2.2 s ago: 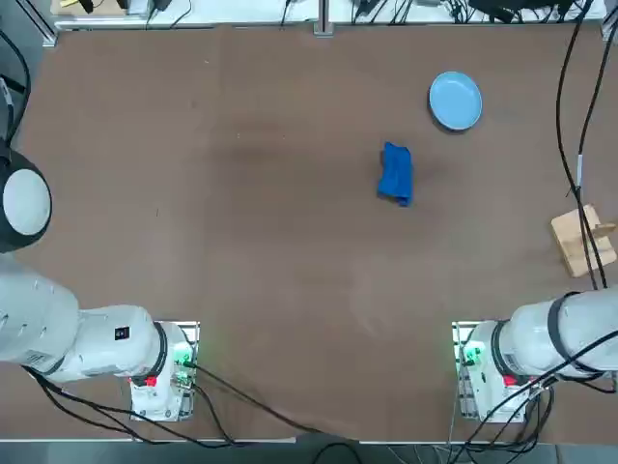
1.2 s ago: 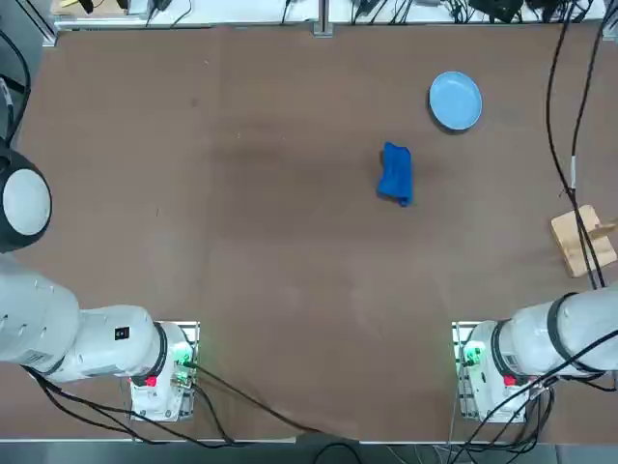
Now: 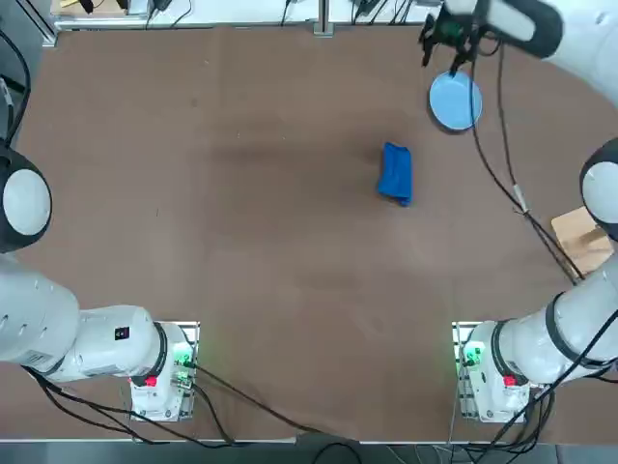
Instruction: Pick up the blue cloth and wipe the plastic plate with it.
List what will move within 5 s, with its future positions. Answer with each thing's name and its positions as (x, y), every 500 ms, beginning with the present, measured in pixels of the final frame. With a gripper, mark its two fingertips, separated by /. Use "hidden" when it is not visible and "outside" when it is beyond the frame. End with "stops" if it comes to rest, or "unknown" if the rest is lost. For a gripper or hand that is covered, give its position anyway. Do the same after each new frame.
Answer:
blue cloth: (396, 175) (396, 175) (396, 175) (396, 175) (396, 175) (396, 176) (396, 175) (396, 173) (396, 171) (399, 161) (401, 150)
right gripper: (425, 66)/(452, 75) (396, 105)/(422, 114) (382, 140)/(407, 146) (382, 154)/(406, 160) (383, 159)/(406, 164) (387, 162)/(400, 166) (389, 160)/(399, 162) (391, 156)/(398, 159) (393, 153)/(398, 155) (398, 141)/(403, 143) (403, 129)/(407, 131)

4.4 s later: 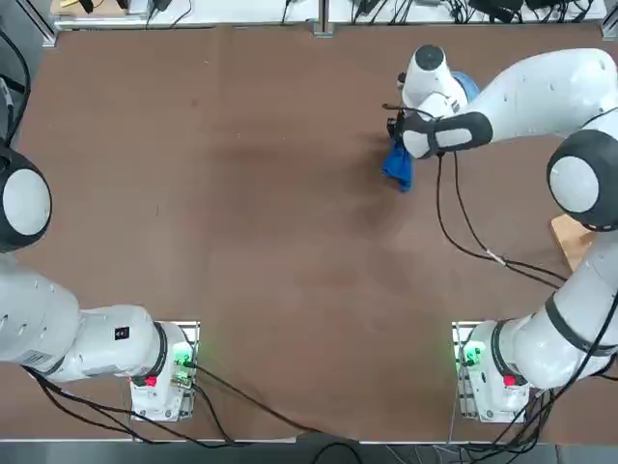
blue cloth: (398, 163) (401, 155) (403, 137) (426, 120) (449, 104) (466, 93) (470, 99) (474, 101) (471, 105) (469, 109) (466, 112)
right gripper: (397, 143)/(402, 145) (402, 133)/(407, 135) (406, 117)/(410, 119) (426, 100)/(431, 102) (447, 83)/(452, 84) (463, 73)/(467, 75) (467, 81)/(471, 83) (469, 83)/(474, 85) (466, 90)/(471, 92) (462, 96)/(467, 98) (458, 100)/(463, 102)

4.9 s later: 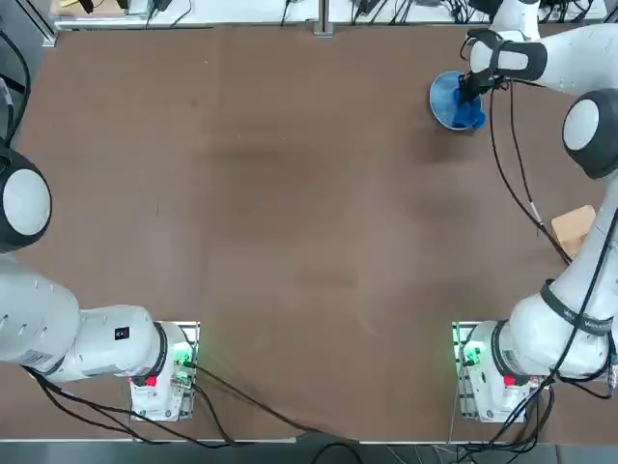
blue cloth: (467, 112) (460, 110) (453, 108) (446, 106) (453, 103) (466, 101) (467, 104) (462, 111) (453, 113) (448, 108) (453, 99)
right gripper: (460, 101)/(464, 102) (453, 99)/(457, 101) (445, 97)/(450, 99) (438, 95)/(443, 97) (447, 92)/(452, 94) (459, 91)/(463, 93) (459, 95)/(463, 97) (454, 102)/(458, 104) (445, 104)/(449, 106) (440, 97)/(445, 99) (447, 89)/(451, 91)

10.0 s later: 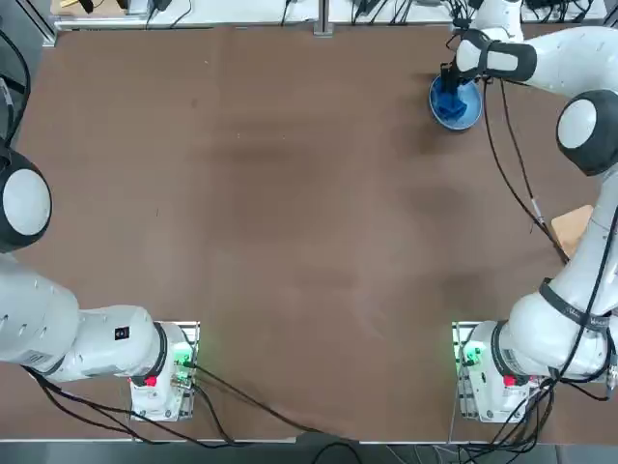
blue cloth: (450, 102) (460, 102) (465, 104) (456, 109) (452, 108) (465, 103) (470, 107) (450, 103) (422, 97) (395, 113) (396, 147)
right gripper: (444, 91)/(449, 93) (453, 91)/(458, 93) (457, 93)/(462, 95) (448, 98)/(453, 100) (444, 97)/(449, 99) (457, 92)/(461, 94) (463, 92)/(467, 94) (447, 82)/(452, 84) (422, 72)/(427, 74) (396, 90)/(402, 92) (396, 124)/(402, 126)

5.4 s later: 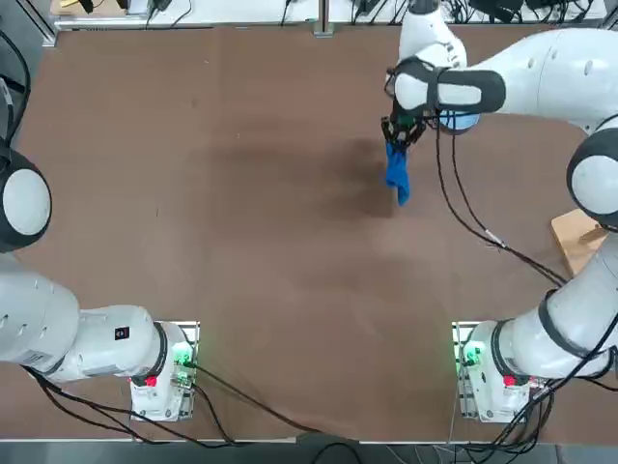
right gripper: (396, 150)/(402, 151) (392, 151)/(404, 154) (391, 135)/(411, 140) (408, 105)/(434, 110) (439, 69)/(467, 72) (470, 34)/(500, 35) outside outside outside outside outside

